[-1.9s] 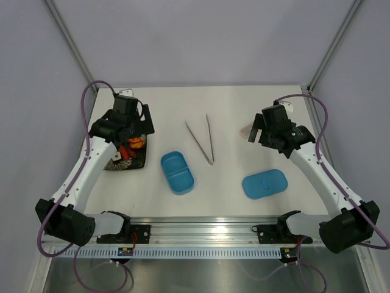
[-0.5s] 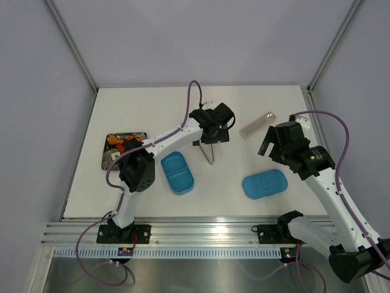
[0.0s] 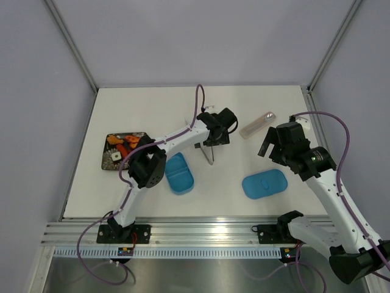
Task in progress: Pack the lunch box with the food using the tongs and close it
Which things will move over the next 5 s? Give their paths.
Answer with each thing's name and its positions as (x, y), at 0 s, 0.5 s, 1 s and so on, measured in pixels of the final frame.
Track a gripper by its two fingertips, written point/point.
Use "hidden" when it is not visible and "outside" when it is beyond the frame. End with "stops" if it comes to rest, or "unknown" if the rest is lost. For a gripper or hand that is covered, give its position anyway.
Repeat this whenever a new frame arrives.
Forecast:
metal tongs: (204, 139) (204, 139) (204, 139) (204, 138) (186, 121) (162, 137) (137, 140) (132, 139) (129, 144) (129, 149) (132, 153)
blue lunch box: (177, 173) (177, 173) (177, 173) (177, 173) (177, 173) (177, 173) (177, 172) (174, 168) (169, 157) (167, 145) (167, 145)
robot's left gripper: (200, 146)/(220, 143) (196, 146)/(214, 142) (197, 147)/(213, 144) (201, 143)/(206, 142) (186, 122)/(188, 122) (160, 137)/(165, 138) (132, 132)/(137, 131) (126, 130)/(131, 128) (125, 136)/(130, 134) (127, 143)/(132, 141) (130, 159)/(138, 157)
robot's right gripper: (263, 150)/(285, 158) (261, 151)/(283, 159) (259, 152)/(281, 159) (259, 151)/(281, 158) (258, 150)/(280, 158) (241, 153)/(262, 158) (199, 189)/(218, 181) (187, 191)/(204, 180) (173, 176)/(191, 167) (169, 161)/(187, 156) (182, 156)/(202, 151)

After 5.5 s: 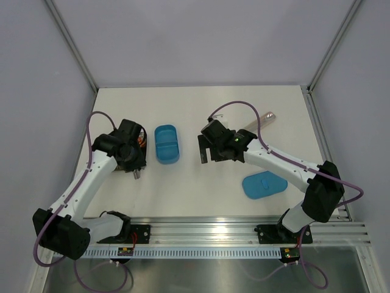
metal tongs: (135, 157) (132, 156) (134, 154) (136, 155) (136, 156) (136, 156) (136, 150) (148, 143) (164, 136) stops
robot's left gripper: (137, 169)/(143, 167) (132, 164)/(139, 161) (131, 163)/(138, 159) (132, 166)/(140, 163) (133, 168)/(141, 164) (134, 167)/(139, 164) (127, 161)/(132, 158) (153, 146)/(158, 144) (163, 141)/(169, 140) (166, 142)/(171, 141) (165, 143)/(172, 142)
robot's right gripper: (205, 158)/(226, 154) (207, 159)/(228, 154) (208, 159)/(229, 154) (208, 159)/(229, 154) (208, 159)/(229, 154) (208, 160)/(228, 154) (208, 160)/(228, 154) (216, 154)/(237, 151) (219, 156)/(241, 154) stops

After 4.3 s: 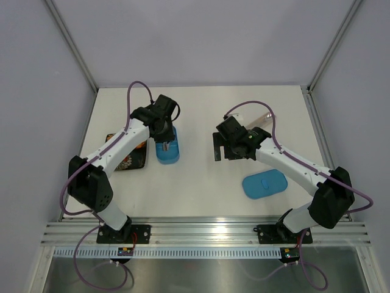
metal tongs: (166, 134) (166, 135) (159, 136) (143, 139) (124, 148) (125, 150) (125, 150) (126, 152) (126, 154) (126, 155) (128, 156)
robot's left gripper: (166, 141)/(171, 140) (165, 143)/(172, 142) (166, 143)/(171, 142) (139, 140)/(143, 139) (123, 158)/(128, 155) (122, 161)/(129, 158) (122, 159)/(130, 156) (122, 162)/(130, 159) (121, 163)/(131, 159) (122, 164)/(131, 161) (125, 164)/(135, 161)

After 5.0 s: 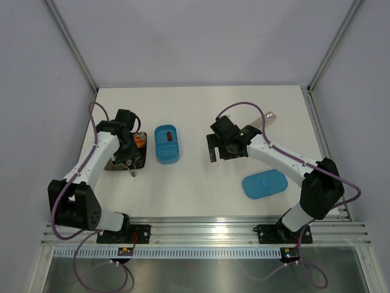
metal tongs: (128, 156) (128, 159) (128, 160) (127, 159) (126, 158) (124, 155) (123, 154) (121, 152) (139, 147) (161, 147) (163, 149)
large red sausage: hidden hidden hidden hidden hidden (125, 159) (125, 157) (125, 154) (144, 143) (169, 142) (172, 146)
robot's left gripper: (125, 164)/(134, 161) (125, 169)/(134, 166) (125, 167)/(133, 164) (126, 167)/(134, 164) (127, 166)/(133, 163) (125, 165)/(131, 162) (123, 160)/(129, 157) (122, 157)/(129, 155) (135, 151)/(142, 149) (158, 149)/(163, 149) (158, 152)/(164, 153)

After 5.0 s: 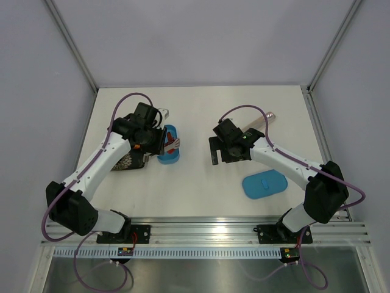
metal tongs: (163, 150) (162, 151) (160, 153) (160, 152) (160, 150) (138, 141) (116, 145) (111, 148) (110, 152) (110, 153) (112, 158)
large red sausage: (172, 146) (170, 148) (168, 150) stops
robot's left gripper: (158, 152)/(164, 153) (156, 155)/(161, 156) (154, 157)/(160, 159) (151, 156)/(159, 158) (151, 152)/(160, 155) (139, 144)/(143, 144) (114, 152)/(118, 150) (109, 158)/(117, 155) (106, 164)/(116, 161) (107, 164)/(118, 160) (110, 169)/(120, 165)

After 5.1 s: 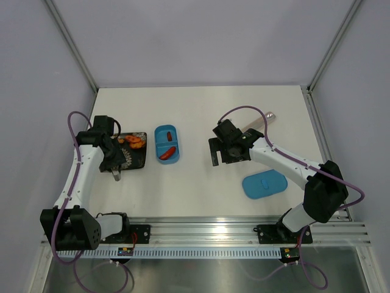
metal tongs: (113, 160) (112, 157) (112, 155) (112, 153) (131, 141) (155, 135) (158, 134) stops
black and white sushi roll: hidden hidden hidden hidden (136, 131) (161, 129) (163, 130) (164, 130) (164, 131) hidden hidden
robot's left gripper: (111, 170)/(121, 166) (111, 168)/(121, 164) (111, 167)/(121, 163) (111, 165)/(118, 162) (125, 146)/(132, 144) (151, 139)/(158, 138) (155, 138)/(162, 137) stops

